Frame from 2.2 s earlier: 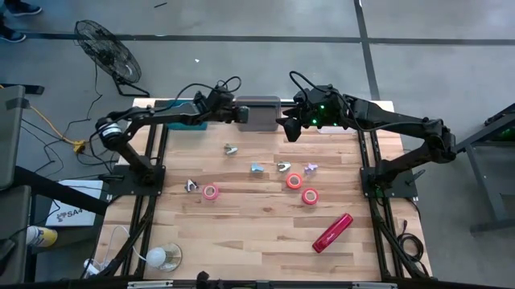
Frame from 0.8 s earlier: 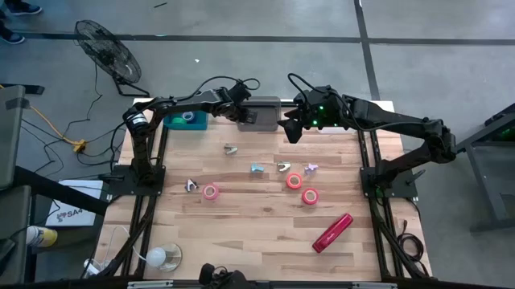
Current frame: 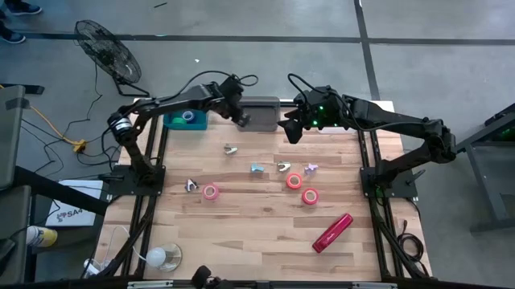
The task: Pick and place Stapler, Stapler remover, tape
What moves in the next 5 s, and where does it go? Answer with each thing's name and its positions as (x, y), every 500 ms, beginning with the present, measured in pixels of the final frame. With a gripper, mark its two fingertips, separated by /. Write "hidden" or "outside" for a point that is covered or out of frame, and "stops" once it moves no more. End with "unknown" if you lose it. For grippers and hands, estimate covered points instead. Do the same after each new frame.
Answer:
robot's left gripper: (236, 114)/(241, 117) (216, 126)/(220, 130) (193, 150)/(199, 153) (174, 174)/(183, 176) (183, 179)/(195, 180) (191, 183)/(203, 182) (193, 182)/(205, 181) (192, 184)/(204, 184) (195, 184)/(200, 185) (205, 176)/(210, 177) (231, 147)/(235, 147)

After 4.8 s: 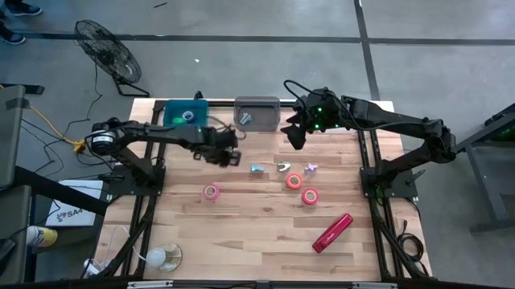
robot's left gripper: (222, 162)/(227, 163) (239, 126)/(243, 126) (242, 112)/(246, 112) (242, 113)/(246, 114) (242, 109)/(248, 112) (242, 108)/(250, 113) (241, 108)/(250, 114) (227, 120)/(235, 129) (233, 128)/(237, 141) (228, 139)/(233, 152) (228, 139)/(232, 152)

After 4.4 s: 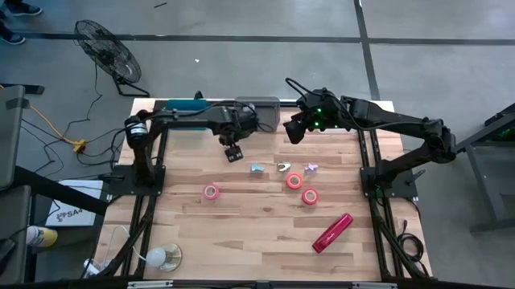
robot's left gripper: (227, 138)/(232, 151) (228, 139)/(232, 151) (228, 138)/(234, 155) (228, 139)/(232, 157) (227, 143)/(230, 157) (227, 149)/(228, 154) (226, 149)/(227, 153) (252, 130)/(254, 135) (257, 119)/(260, 122) (249, 112)/(254, 114) (249, 115)/(254, 116)
robot's right gripper: (284, 125)/(291, 118) (284, 125)/(291, 119) (284, 124)/(291, 119) (284, 124)/(291, 119) (284, 123)/(292, 118) (284, 122)/(292, 117) (284, 122)/(292, 117) (284, 122)/(292, 117) (286, 117)/(295, 113) stops

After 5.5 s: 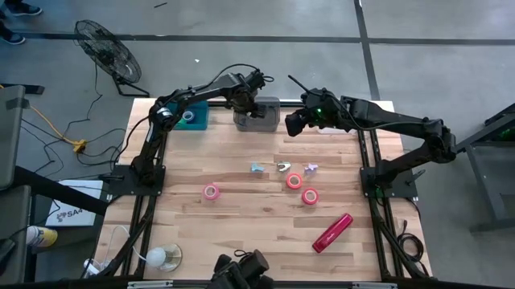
robot's left gripper: (248, 115)/(255, 117) (247, 115)/(257, 118) (254, 113)/(263, 116) (246, 124)/(255, 131) (239, 131)/(247, 140) (230, 140)/(237, 151) (212, 165)/(221, 173) (200, 188)/(211, 194) (200, 189)/(211, 194) (202, 192)/(210, 195) (210, 192)/(212, 193)
robot's right gripper: (287, 117)/(296, 112) (287, 120)/(295, 115) (287, 122)/(295, 117) (290, 124)/(298, 118) (307, 126)/(315, 119) (320, 135)/(328, 128) (323, 142)/(330, 135) (321, 144)/(327, 137) stops

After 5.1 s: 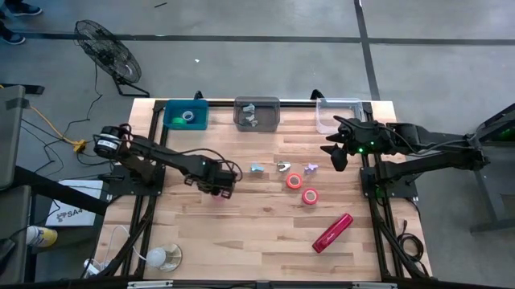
pink tape roll: (216, 191) hidden hidden (209, 120) (196, 113) (196, 116) (196, 116) (196, 117) (196, 117) (196, 117) hidden
robot's left gripper: (212, 190)/(214, 191) (221, 175)/(223, 175) (217, 149)/(219, 149) (203, 123)/(205, 123) (190, 113)/(192, 113) (188, 116)/(190, 116) (188, 115)/(192, 114) (189, 116)/(197, 115) (197, 111)/(206, 111) (213, 112)/(221, 114) (211, 131)/(218, 135)
robot's right gripper: (320, 148)/(325, 139) (320, 148)/(325, 139) (320, 148)/(325, 139) (320, 146)/(325, 138) (320, 144)/(326, 135) (320, 142)/(327, 134) (320, 142)/(327, 134) (320, 143)/(326, 135) (321, 157)/(324, 147) (327, 174)/(327, 164) (334, 196)/(330, 185)

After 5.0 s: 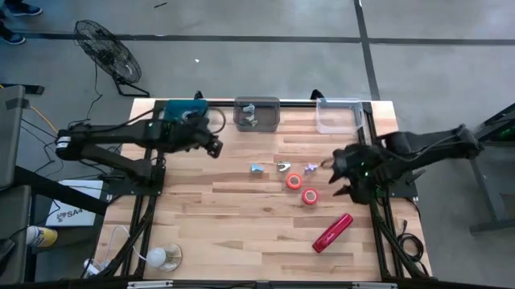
red stapler: (332, 233) (332, 233) (332, 233) (332, 233) (332, 233) (332, 233) (333, 234) (334, 230) (334, 224) (336, 212) (335, 198)
robot's left gripper: (211, 131)/(218, 135) (209, 149)/(216, 155) (210, 150)/(216, 157) stops
robot's right gripper: (334, 196)/(330, 185) (343, 226)/(336, 215) (342, 237)/(334, 222) (339, 239)/(329, 222) (336, 241)/(324, 226) (334, 245)/(324, 235) (333, 244)/(326, 236) (332, 243)/(327, 233) (327, 237)/(325, 226) (328, 220)/(328, 210) (329, 202)/(329, 192)

